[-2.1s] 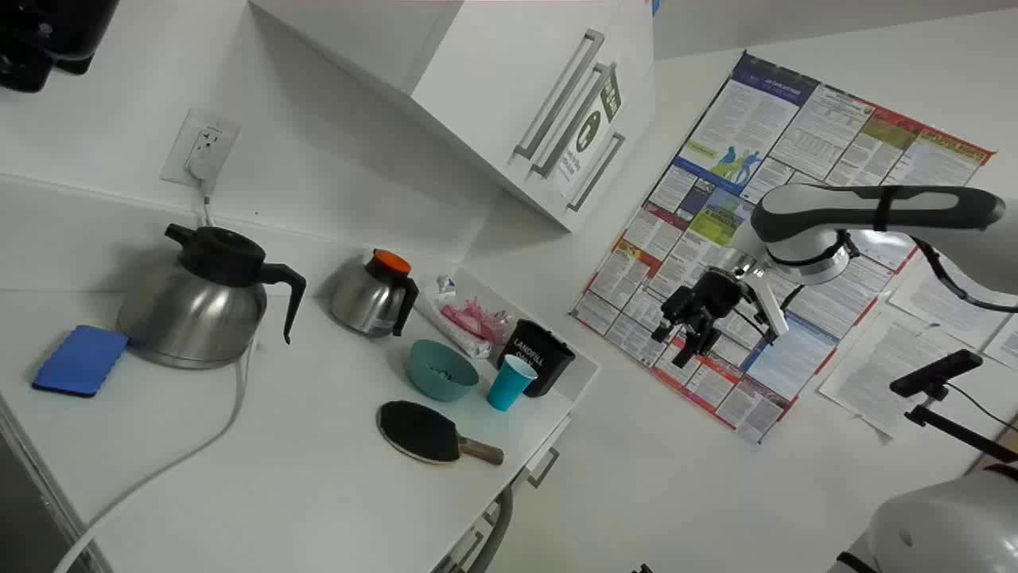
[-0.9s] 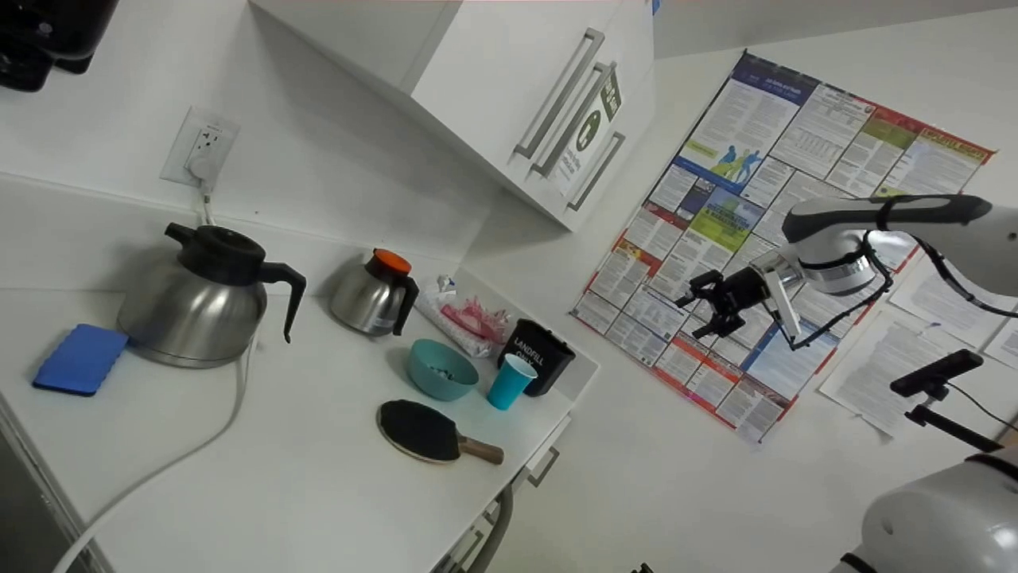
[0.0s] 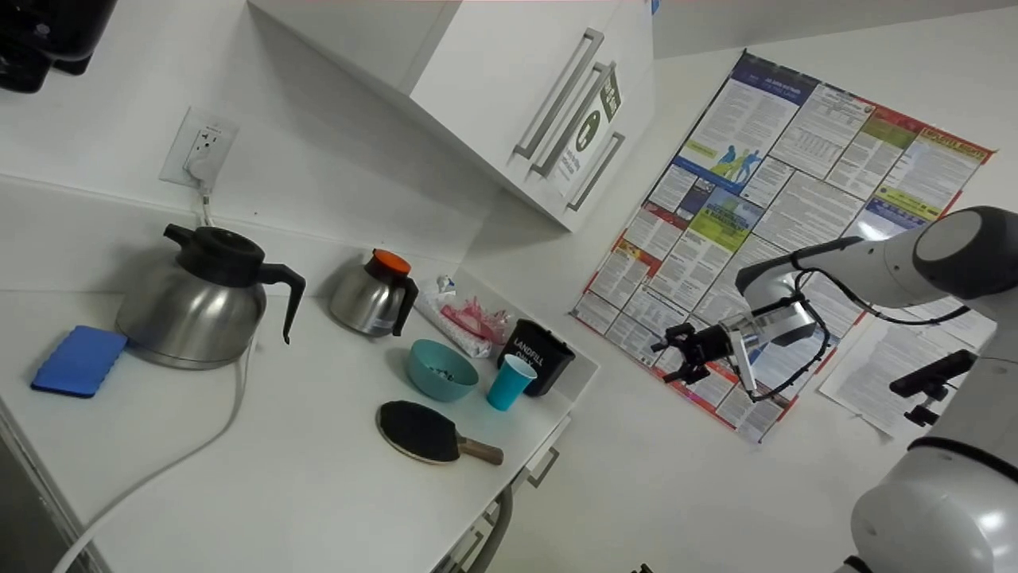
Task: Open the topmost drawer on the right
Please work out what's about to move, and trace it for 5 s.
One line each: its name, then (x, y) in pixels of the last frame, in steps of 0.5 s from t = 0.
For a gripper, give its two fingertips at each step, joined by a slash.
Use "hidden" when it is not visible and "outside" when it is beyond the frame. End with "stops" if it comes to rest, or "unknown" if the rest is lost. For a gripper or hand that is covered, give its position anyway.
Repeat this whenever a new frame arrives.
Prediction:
gripper: (663, 378)/(652, 351) (655, 379)/(647, 350) (634, 411)/(632, 382) (609, 434)/(611, 405) (598, 441)/(600, 412) (591, 454)/(594, 426) (579, 471)/(586, 446) (568, 478)/(578, 454) (553, 473)/(565, 448) (549, 472)/(561, 444) (539, 482)/(549, 452)

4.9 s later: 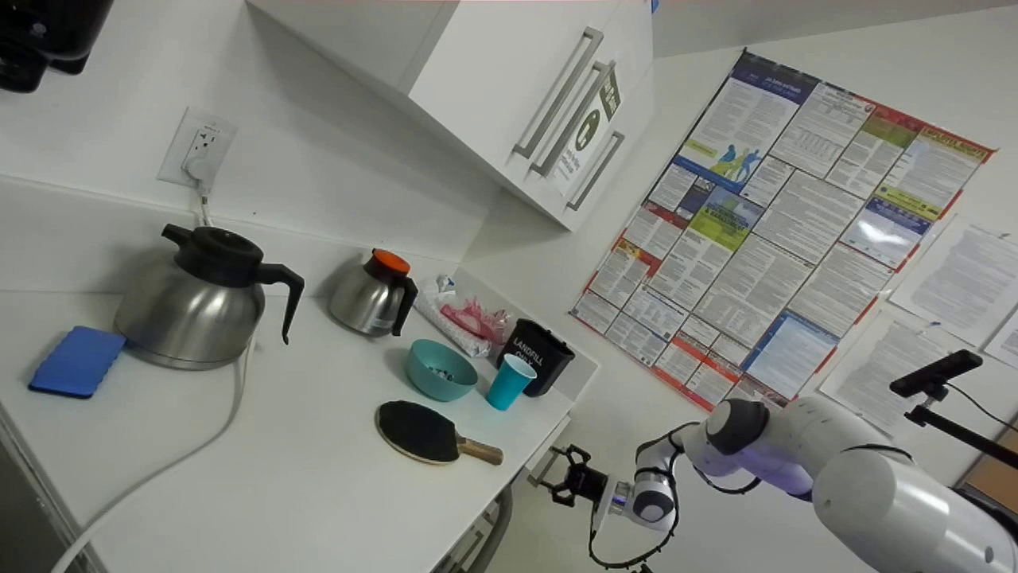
white-fronted wooden drawer: (491, 439) (489, 438) (488, 438) (493, 441) (508, 453) (528, 469) (550, 486) (567, 499) stops
white mug: hidden hidden hidden hidden hidden (531, 470) (553, 488) (568, 502) stops
gripper: (541, 481)/(551, 450) (532, 482)/(540, 454) (531, 472)/(534, 462) (535, 474)/(537, 468) (554, 489)/(557, 484) (571, 503)/(574, 498) (598, 526)/(601, 521) (618, 543)/(622, 538) (619, 561)/(629, 544) outside/(656, 552) (661, 571)/(670, 536)

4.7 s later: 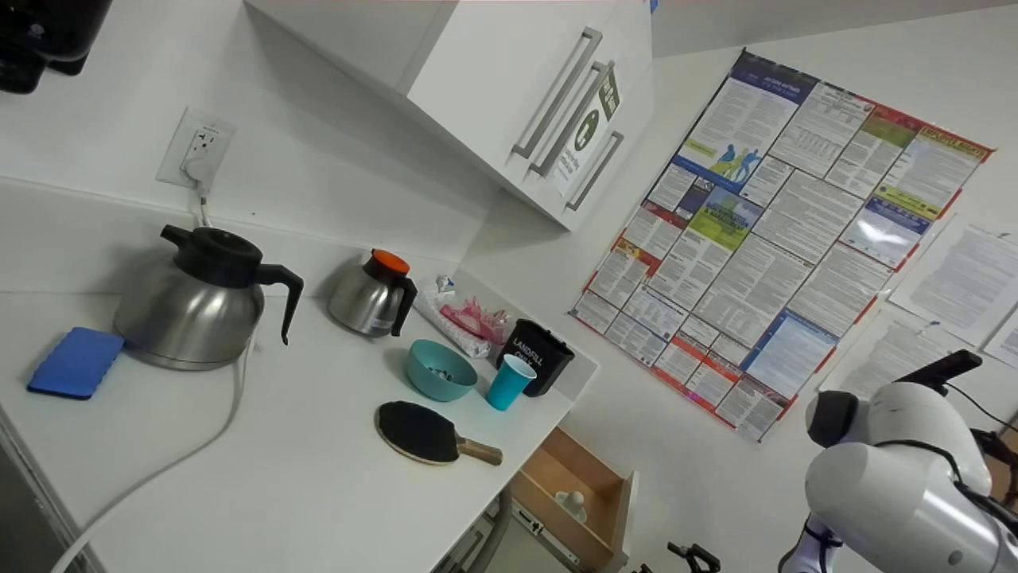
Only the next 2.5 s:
gripper: outside/(666, 548) (665, 558)/(669, 522) (677, 539)/(666, 501) (686, 509)/(667, 472) (687, 478)/(666, 442) (691, 468)/(670, 433)

